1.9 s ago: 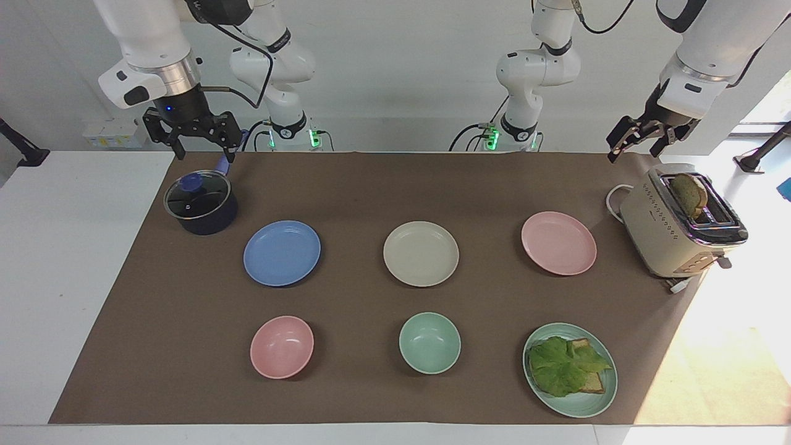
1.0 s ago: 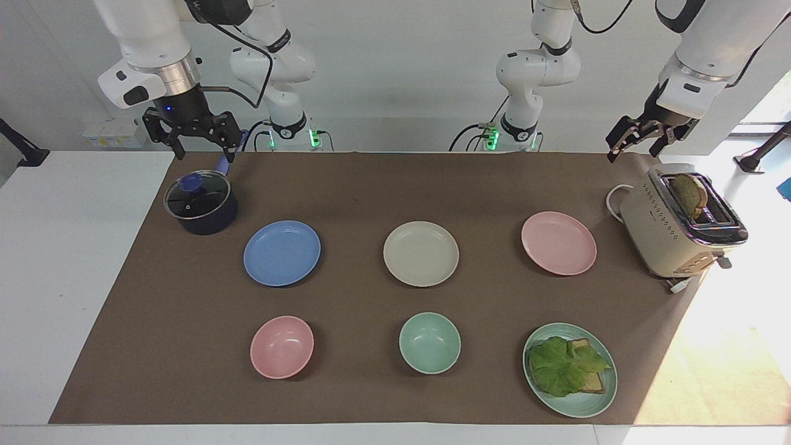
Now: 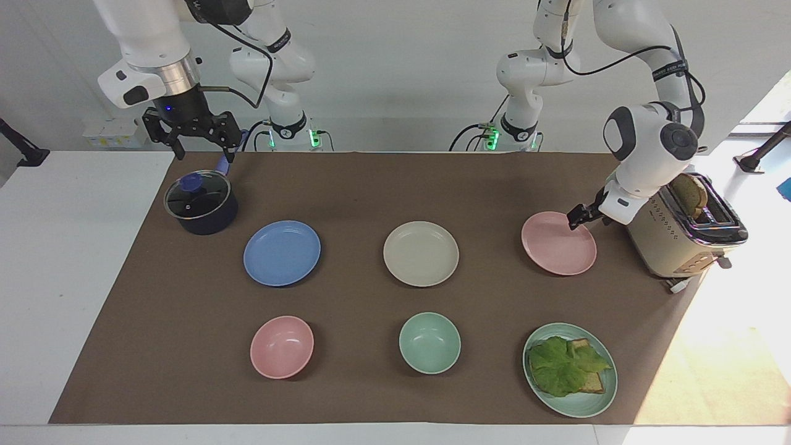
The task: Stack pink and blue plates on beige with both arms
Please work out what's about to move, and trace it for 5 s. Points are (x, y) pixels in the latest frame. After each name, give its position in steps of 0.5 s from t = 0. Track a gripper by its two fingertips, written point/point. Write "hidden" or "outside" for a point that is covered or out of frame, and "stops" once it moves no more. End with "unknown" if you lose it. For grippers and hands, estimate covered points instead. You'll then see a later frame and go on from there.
pink plate: (559, 242) (559, 242) (559, 242) (553, 231) (556, 220) (476, 226) (431, 244) (422, 251) stops
robot's left gripper: (572, 229)/(602, 223) (570, 227)/(598, 221) (573, 226)/(590, 223) (583, 223)/(586, 223) (592, 205)/(593, 204) (504, 214)/(505, 214) (461, 234)/(462, 233) (465, 236)/(485, 230) (567, 223)/(600, 216) (600, 185)/(639, 180) (598, 181)/(637, 176)
robot's right gripper: (183, 157)/(230, 159) (183, 156)/(230, 159) (183, 156)/(230, 159) (183, 156)/(229, 159) (181, 156)/(227, 159) (180, 156)/(226, 159) (178, 157)/(225, 160) (182, 175)/(227, 179) (211, 221)/(250, 223) (221, 248)/(256, 247) (230, 257)/(261, 255)

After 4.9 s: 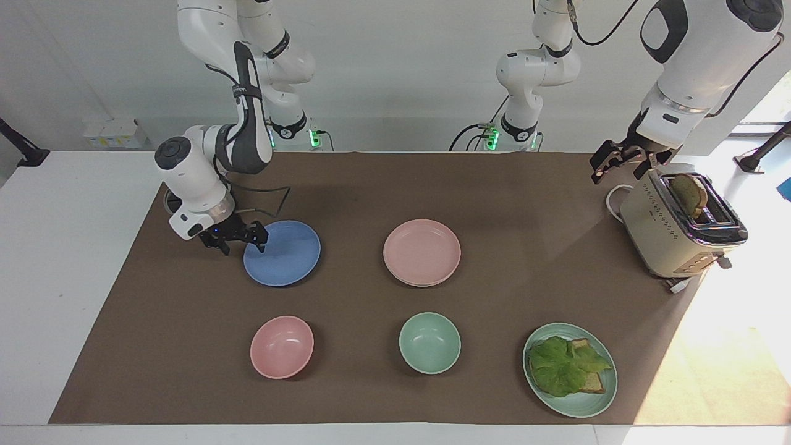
blue plate: (282, 252) (282, 252) (288, 257) (336, 241) (398, 237) (413, 240) (421, 247) stops
robot's right gripper: (229, 254)/(261, 251) (236, 260)/(261, 258) (253, 255)/(255, 255) (286, 239)/(288, 239) (365, 238)/(366, 238) (380, 244)/(382, 243) (386, 250)/(389, 250) (375, 253)/(399, 249) (316, 246)/(351, 245) (231, 218)/(269, 221) (188, 170)/(232, 175)

